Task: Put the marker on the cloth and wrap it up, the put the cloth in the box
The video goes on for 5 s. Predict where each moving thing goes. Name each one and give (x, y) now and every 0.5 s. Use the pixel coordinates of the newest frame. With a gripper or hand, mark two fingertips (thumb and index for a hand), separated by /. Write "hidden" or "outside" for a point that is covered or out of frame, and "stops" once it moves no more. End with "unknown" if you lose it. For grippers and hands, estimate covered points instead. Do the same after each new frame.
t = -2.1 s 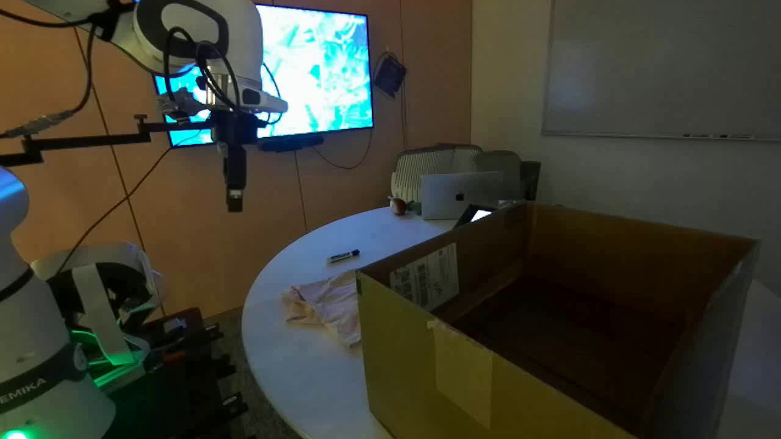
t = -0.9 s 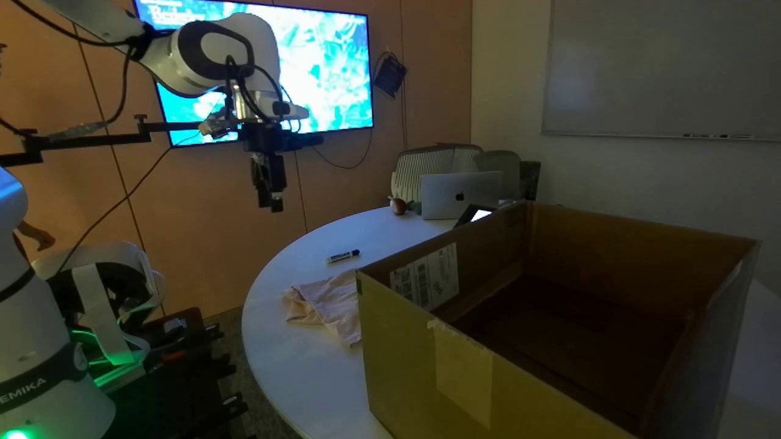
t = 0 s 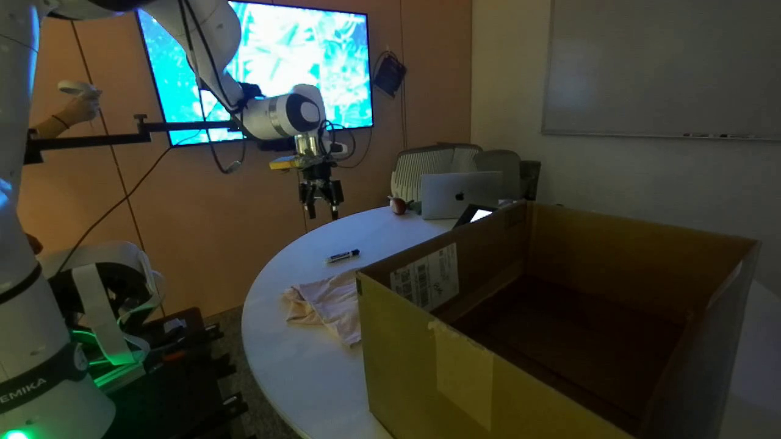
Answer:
human hand on the right: (88, 90)/(100, 91) (102, 106)/(114, 109) outside outside outside outside outside outside outside outside outside
gripper: (335, 219)/(314, 218) (346, 228)/(326, 228) (349, 241)/(333, 237) (350, 250)/(334, 244) (350, 262)/(332, 256) (349, 261)/(334, 256) (344, 258)/(340, 257) (341, 259)/(338, 258) (344, 257)/(341, 256) (354, 261)/(351, 260) (375, 273)/(372, 272)

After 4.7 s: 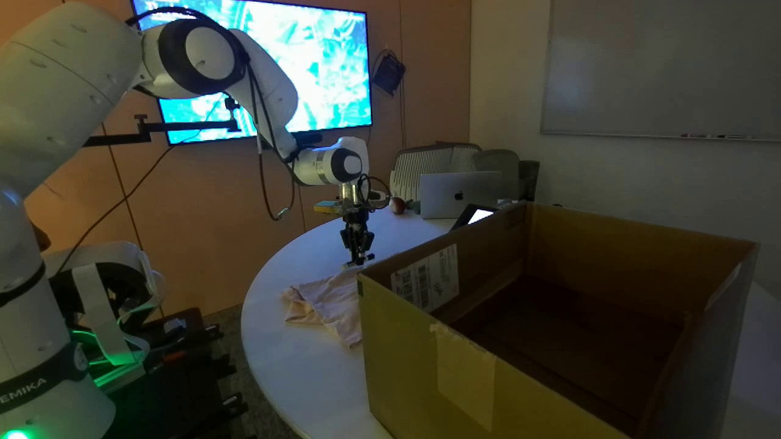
gripper: (360, 264)/(357, 263) (380, 279)/(377, 279) (381, 293)/(378, 293) (380, 294)/(378, 293) (376, 292)/(373, 291) (377, 286)/(366, 282) (355, 281)/(346, 273) (326, 298)/(308, 289) (320, 307)/(292, 304) (317, 293)/(286, 295) (304, 277)/(273, 278)

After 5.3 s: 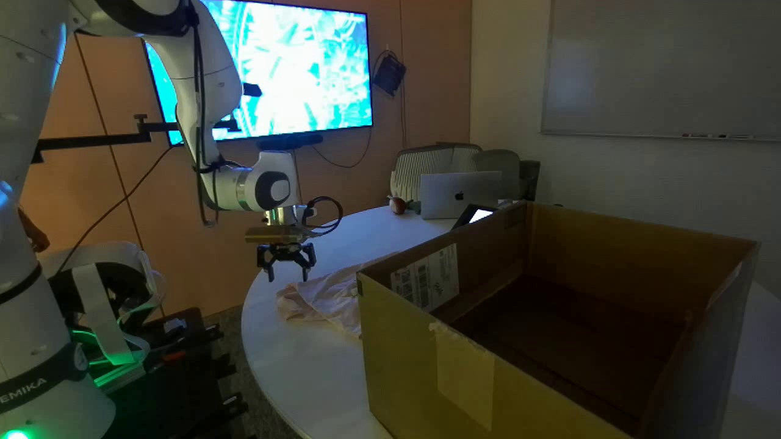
pale pink cloth: (340, 299) (340, 299) (341, 299) (342, 299) (345, 299) (350, 299) (357, 302) (360, 307) stops
gripper: (305, 279)/(274, 280) (311, 288)/(279, 289) (315, 292)/(284, 293) (314, 292)/(301, 293) (317, 285)/(316, 285) (338, 271)/(337, 271) (368, 272)/(367, 272) (386, 289)/(386, 288) (384, 316)/(386, 311) (367, 314)/(376, 303) (344, 316)/(356, 304)

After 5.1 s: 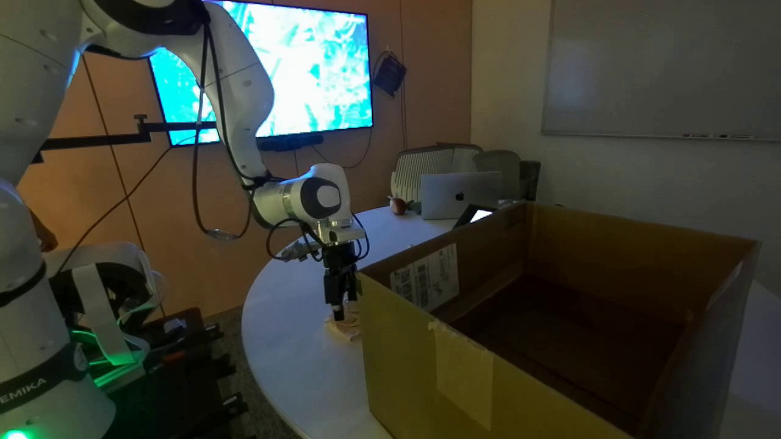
pale pink cloth: (360, 310) (361, 311) (362, 312) (363, 310) (365, 305) (366, 296) (366, 291) (367, 290) (365, 288) (361, 284) (358, 282)
gripper: (342, 319)/(354, 307) (336, 336)/(352, 318) (337, 347)/(350, 330) (347, 336)/(350, 331) (354, 305)/(356, 301) (358, 276)/(358, 272) (374, 278)/(374, 275) (376, 281)/(377, 275) (356, 285)/(353, 272) (336, 286)/(329, 271) (341, 269)/(332, 256)

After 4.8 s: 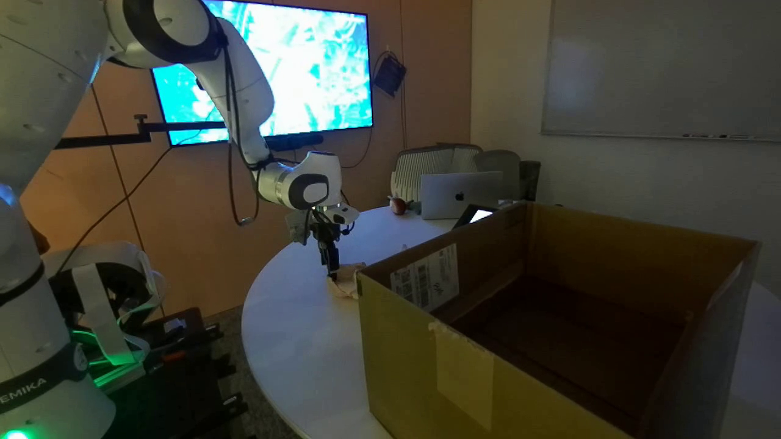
human hand on the right: outside (61, 96)/(72, 94) (112, 115)/(124, 112) (135, 135)/(149, 141) outside outside outside outside outside (44, 107)/(61, 111) outside
gripper: (333, 279)/(325, 265) (364, 250)/(352, 241) (391, 245)/(375, 239) (420, 260)/(395, 258) (440, 274)/(411, 274) (443, 277)/(413, 278) (440, 279)/(417, 280) (423, 283)/(418, 282) (409, 288)/(404, 288) (398, 286)/(393, 285) (394, 268)/(388, 267)

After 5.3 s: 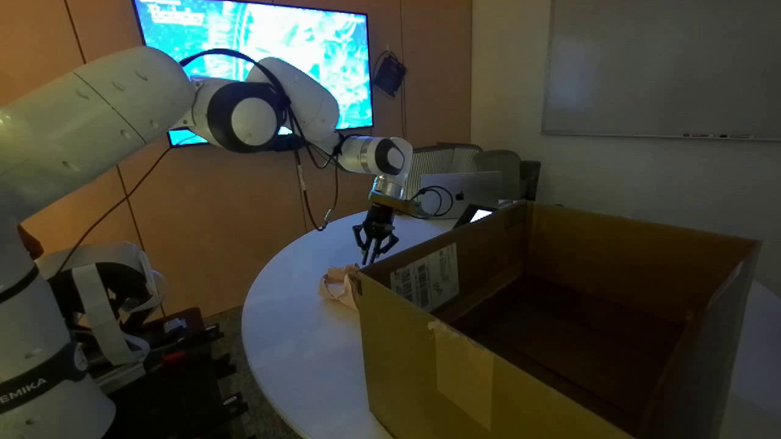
pale pink cloth: (349, 287) (351, 287) (351, 288) (351, 288) (351, 288) (352, 288) (355, 287) (360, 286) (364, 285) (372, 279) (379, 271)
gripper: (372, 266)/(367, 265) (342, 284)/(339, 283) (350, 282)/(331, 281) (350, 276)/(317, 278) (354, 268)/(320, 272) (368, 269)/(338, 277) (385, 283)/(359, 294) (388, 290)/(364, 301) (384, 294)/(374, 298) (383, 285)/(379, 287) (394, 255)/(389, 257)

